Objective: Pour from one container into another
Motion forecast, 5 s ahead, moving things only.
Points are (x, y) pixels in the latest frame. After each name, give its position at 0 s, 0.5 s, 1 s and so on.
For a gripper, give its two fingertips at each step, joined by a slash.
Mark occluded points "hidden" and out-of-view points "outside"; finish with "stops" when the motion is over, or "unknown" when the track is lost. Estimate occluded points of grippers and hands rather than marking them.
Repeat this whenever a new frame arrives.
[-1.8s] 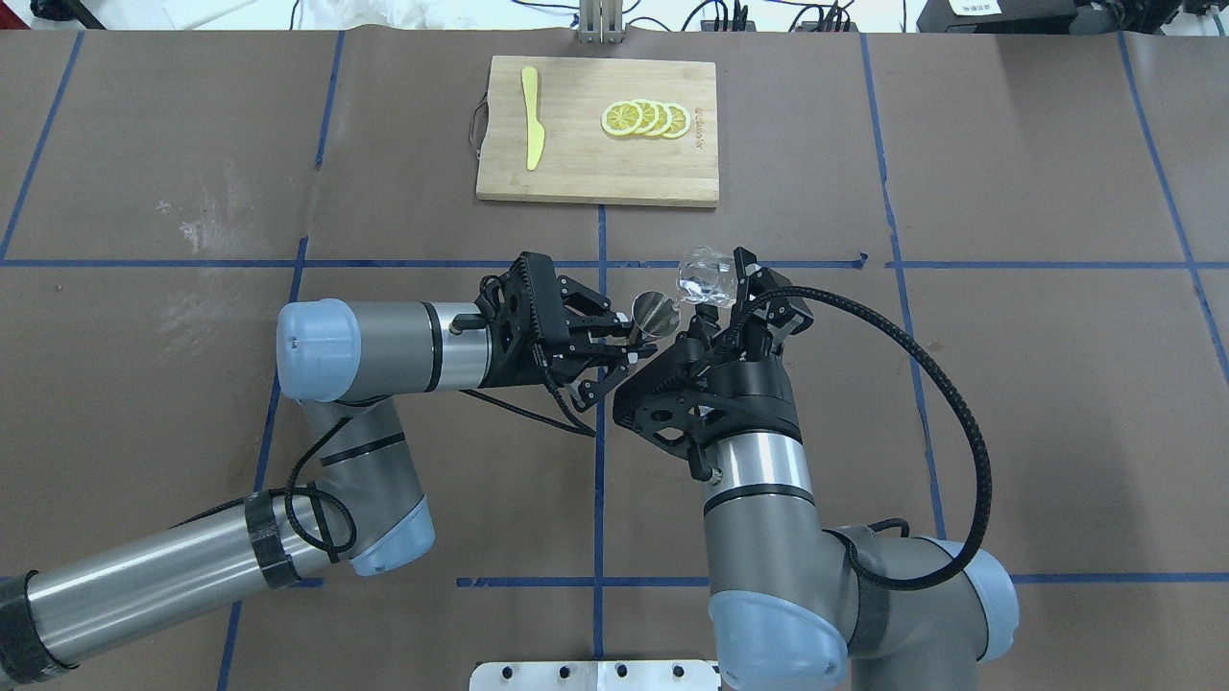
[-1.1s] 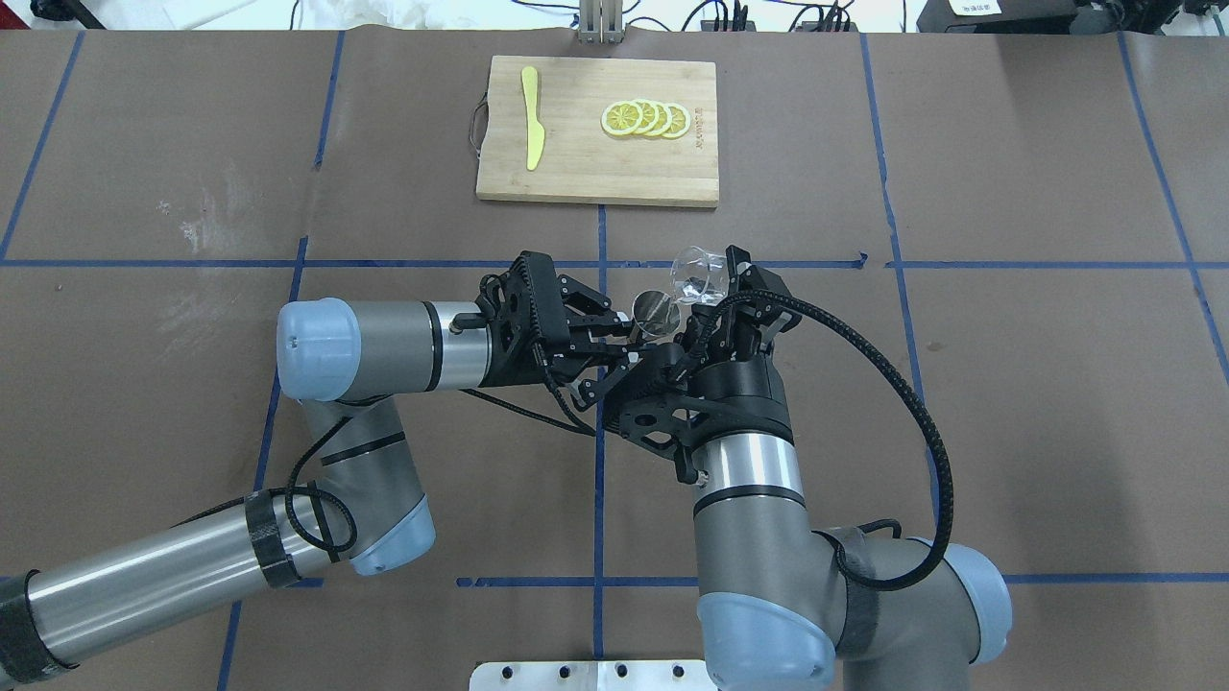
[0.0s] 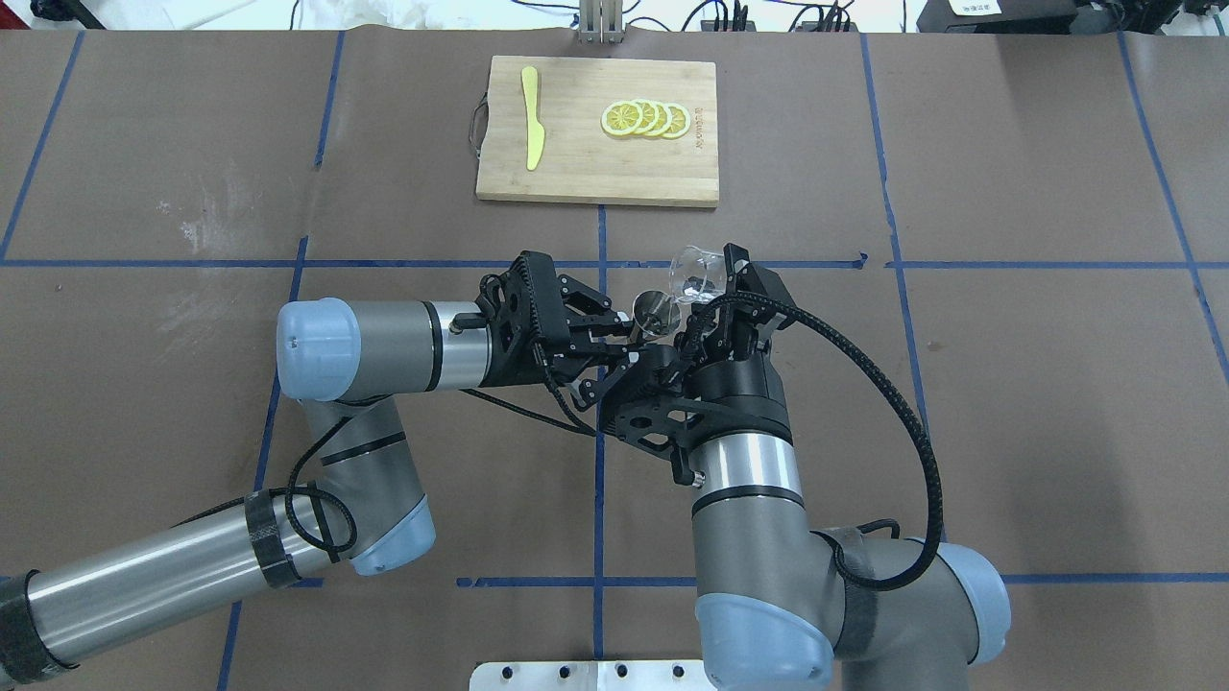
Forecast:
steel double-cone jigger: (647, 330) (647, 330) (647, 330) (647, 330) (647, 330) (647, 330) (645, 330) (644, 330) (641, 323) (635, 304) (576, 255)
clear glass measuring cup: (699, 276) (693, 276) (691, 276) (691, 276) (691, 276) (688, 274) (683, 269) (677, 264) (684, 261) (708, 259) (714, 259)
robot's left gripper: (655, 332)/(659, 350) (654, 333)/(659, 350) (654, 333)/(659, 350) (654, 333)/(659, 350) (654, 333)/(659, 350) (655, 332)/(660, 350) (654, 333)/(659, 350) (653, 333)/(657, 350) (651, 331)/(656, 349) (649, 320)/(654, 337) (602, 257)/(608, 275)
robot's right gripper: (703, 278)/(733, 245) (700, 279)/(728, 246) (700, 278)/(726, 245) (702, 276)/(726, 242) (704, 274)/(726, 240) (701, 272)/(724, 239) (679, 262)/(712, 230) (659, 263)/(706, 234) (664, 265)/(718, 246) (682, 263)/(737, 247) (686, 263)/(740, 247)

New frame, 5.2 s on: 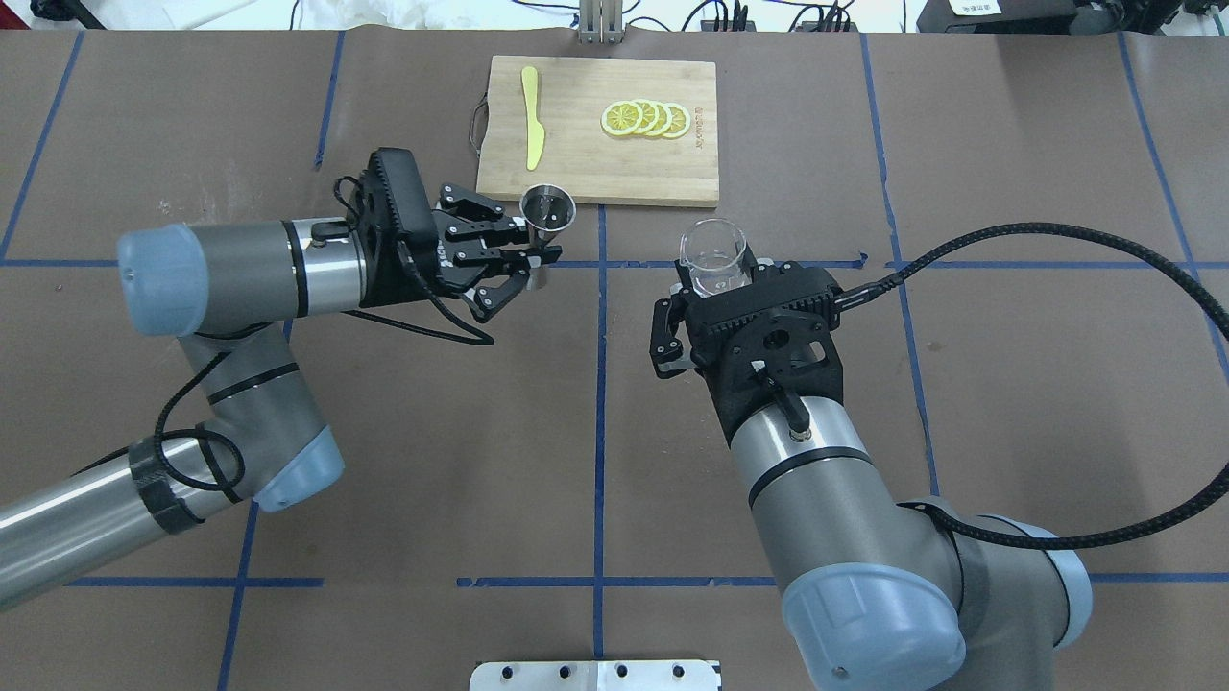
steel double-cone jigger: (543, 230) (420, 196) (281, 169) (135, 127) (79, 136) (73, 165) (58, 198) (67, 204) (76, 210) (96, 221) (105, 231)
robot's left gripper: (565, 238)/(571, 255) (439, 195)/(448, 211) (316, 173)/(327, 186) (154, 115)/(169, 122) (94, 130)/(113, 133) (55, 162)/(76, 162) (62, 184)/(84, 184) (79, 194)/(99, 193) (89, 199)/(109, 198) (102, 209)/(122, 208) (110, 221)/(130, 221)

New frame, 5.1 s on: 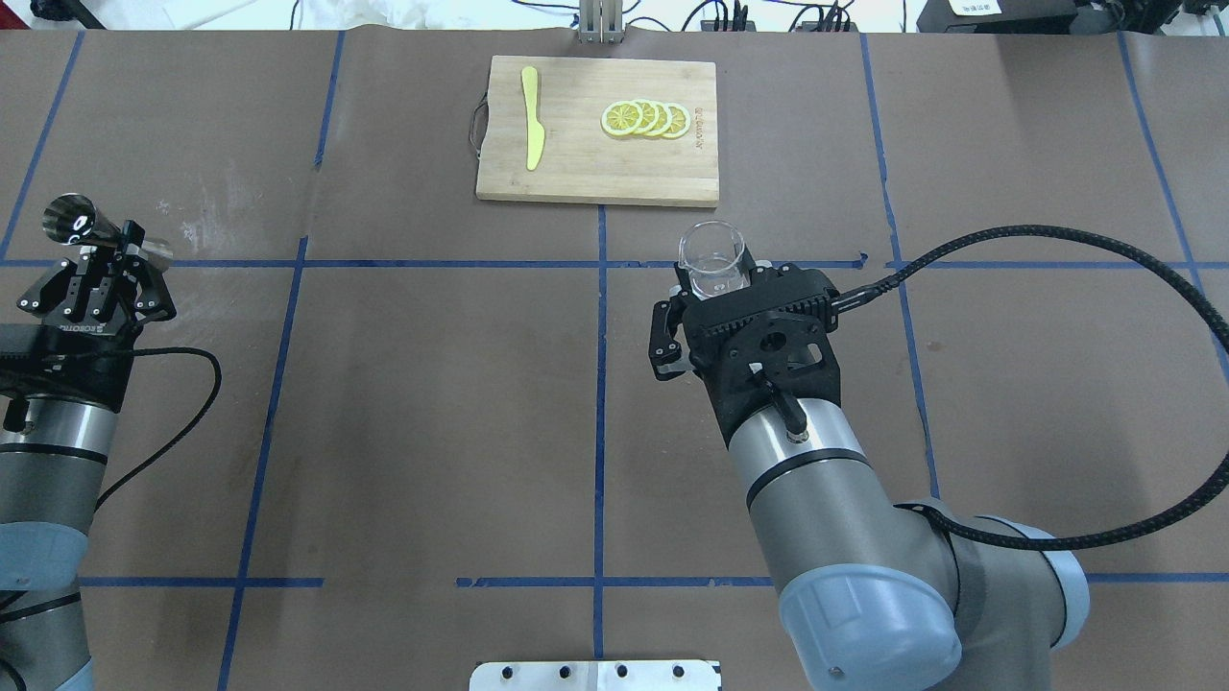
steel double-cone jigger: (106, 232) (128, 250) (151, 269) (168, 282) (178, 290) (195, 305) (216, 321) (224, 331) (223, 340) (223, 349) (228, 360)
robot's left gripper: (112, 222)/(132, 223) (137, 242)/(157, 243) (157, 261)/(176, 263) (179, 271)/(197, 273) (185, 278)/(203, 279) (204, 300)/(222, 301) (224, 313)/(241, 316) (238, 325)/(254, 328) (230, 330)/(247, 333) (230, 342)/(246, 345) (237, 356)/(252, 359)

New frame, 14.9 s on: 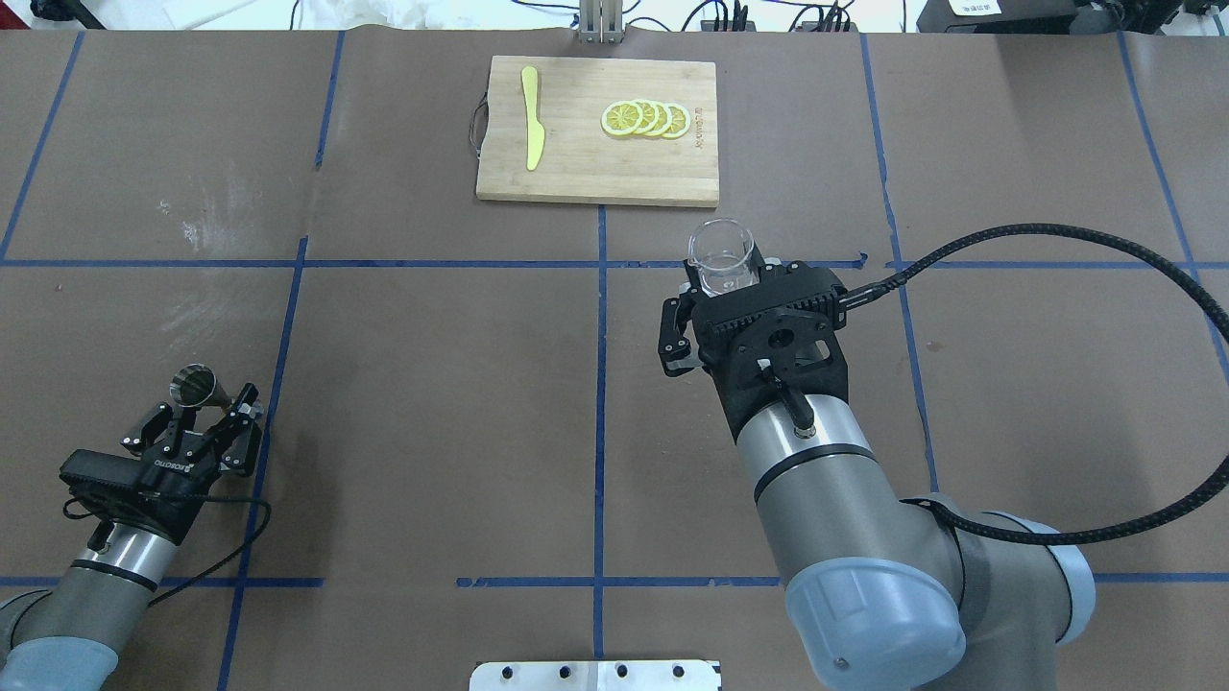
robot's left gripper: (214, 380)/(252, 387) (192, 381)/(262, 393) (177, 372)/(249, 382) (157, 361)/(228, 367) (130, 349)/(206, 360) (137, 339)/(215, 362) (96, 296)/(170, 339) outside/(74, 309) outside/(7, 261) outside outside

